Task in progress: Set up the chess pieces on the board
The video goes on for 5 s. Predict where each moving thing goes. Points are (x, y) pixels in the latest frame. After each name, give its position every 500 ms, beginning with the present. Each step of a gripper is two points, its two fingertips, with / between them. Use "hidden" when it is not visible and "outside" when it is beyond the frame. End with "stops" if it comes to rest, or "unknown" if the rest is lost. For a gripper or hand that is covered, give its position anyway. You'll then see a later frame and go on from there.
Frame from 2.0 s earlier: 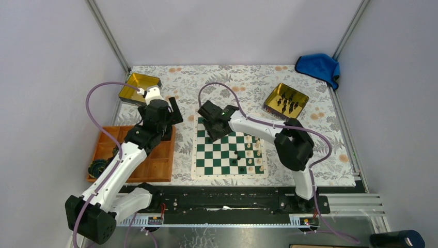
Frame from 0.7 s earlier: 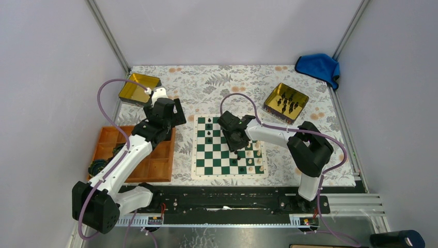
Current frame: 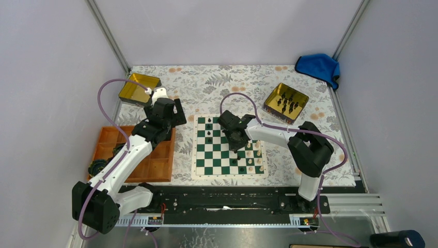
black pawn: (235, 151) hidden (214, 142) (209, 146) stops
left gripper: (147, 103)/(177, 99) (146, 103)/(175, 99) (145, 103)/(174, 98) (142, 103)/(171, 97) (140, 103)/(169, 97) (140, 103)/(169, 97) (138, 100)/(167, 94) (138, 99)/(168, 93) (142, 98)/(172, 93) (146, 95)/(176, 92) (150, 93)/(180, 90)
right gripper: (233, 150)/(237, 149) (225, 140)/(229, 139) (212, 141)/(216, 140) (207, 144)/(211, 144) (206, 146)/(211, 145) (204, 145)/(212, 143) (202, 139)/(209, 137) (219, 115)/(226, 114) (243, 98)/(250, 99) (258, 95)/(265, 97) (273, 92)/(280, 95)

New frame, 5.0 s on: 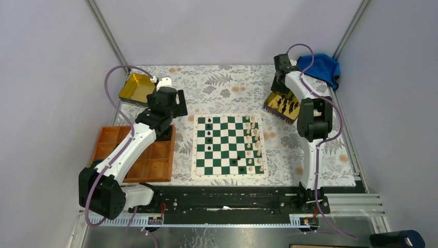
black rook: (279, 102) (279, 102) (279, 102) (278, 102) (269, 99) (260, 97) (254, 96) hidden hidden hidden hidden
left gripper: (150, 93)/(181, 90) (151, 93)/(182, 91) (151, 93)/(182, 91) (152, 93)/(182, 91) (149, 93)/(180, 89) (147, 92)/(177, 88) (143, 93)/(173, 88) (138, 97)/(168, 90) (136, 102)/(165, 95) (136, 104)/(165, 97) (138, 104)/(167, 98)
right gripper: (274, 92)/(281, 95) (275, 97)/(281, 99) (277, 99)/(281, 101) (276, 100)/(280, 101) (267, 98)/(271, 99) (258, 96)/(262, 97) (238, 100)/(242, 100) (205, 113)/(209, 112) (200, 120)/(205, 119) stops

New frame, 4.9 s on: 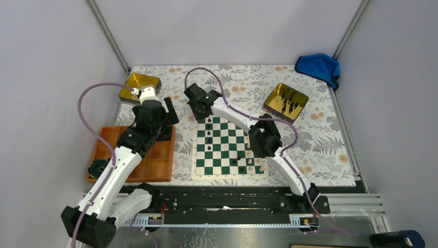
left gripper: (138, 104)/(167, 98) (139, 105)/(168, 99) (140, 105)/(169, 99) (140, 105)/(169, 99) (140, 105)/(169, 99) (141, 103)/(171, 97) (146, 99)/(176, 95) (150, 95)/(180, 93) stops
right gripper: (199, 121)/(203, 120) (199, 119)/(203, 119) (199, 119)/(203, 119) (198, 121)/(205, 119) (202, 109)/(209, 107) (263, 93)/(270, 94) (275, 92)/(282, 94) (279, 90)/(285, 92) (279, 92)/(286, 94) stops

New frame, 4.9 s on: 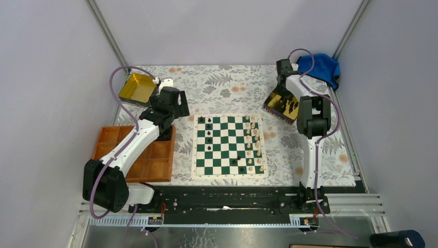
black bishop: (283, 96) (283, 96) hidden hidden hidden hidden hidden hidden (201, 134) stops
left gripper: (152, 93)/(183, 91) (151, 93)/(182, 90) (147, 95)/(178, 91) (144, 95)/(174, 91) (141, 95)/(171, 90) (139, 96)/(169, 90) (137, 96)/(167, 89) stops
right gripper: (281, 95)/(285, 97) (281, 95)/(285, 97) (274, 86)/(278, 87) (241, 105)/(245, 105) (217, 119)/(221, 118) (209, 126)/(213, 125) (202, 132)/(206, 131) (197, 136)/(201, 135) stops

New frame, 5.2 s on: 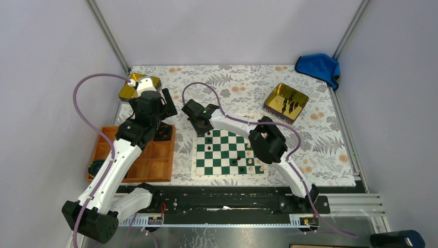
left gripper: (135, 96)/(165, 89) (135, 96)/(165, 89) (135, 96)/(165, 89) (135, 94)/(165, 87) (135, 89)/(167, 82) (138, 86)/(170, 80) (142, 85)/(173, 79) (144, 84)/(176, 79) stops
right gripper: (198, 134)/(203, 134) (198, 134)/(203, 134) (198, 135)/(203, 134) (205, 126)/(213, 124) (227, 102)/(234, 101) (268, 92)/(275, 93) (279, 95)/(286, 97) (281, 96)/(288, 98) (282, 96)/(288, 98) (282, 98)/(288, 100) (282, 101)/(288, 102)

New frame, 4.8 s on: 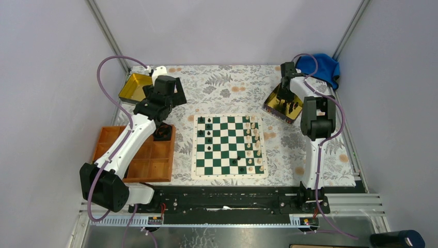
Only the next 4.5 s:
black knight: (285, 102) (285, 102) (285, 103) (281, 97) (239, 101) (207, 114) (202, 123) (200, 125) stops
left gripper: (146, 82)/(178, 78) (146, 82)/(177, 78) (145, 82)/(177, 78) (144, 84)/(175, 79) (136, 90)/(167, 83) (130, 95)/(160, 87) (128, 99)/(157, 90) stops
right gripper: (282, 100)/(288, 102) (283, 101)/(287, 103) (283, 101)/(287, 103) (279, 95)/(283, 97) (237, 99)/(241, 99) (204, 113)/(209, 112) (199, 122)/(203, 121) (198, 125)/(202, 124) stops

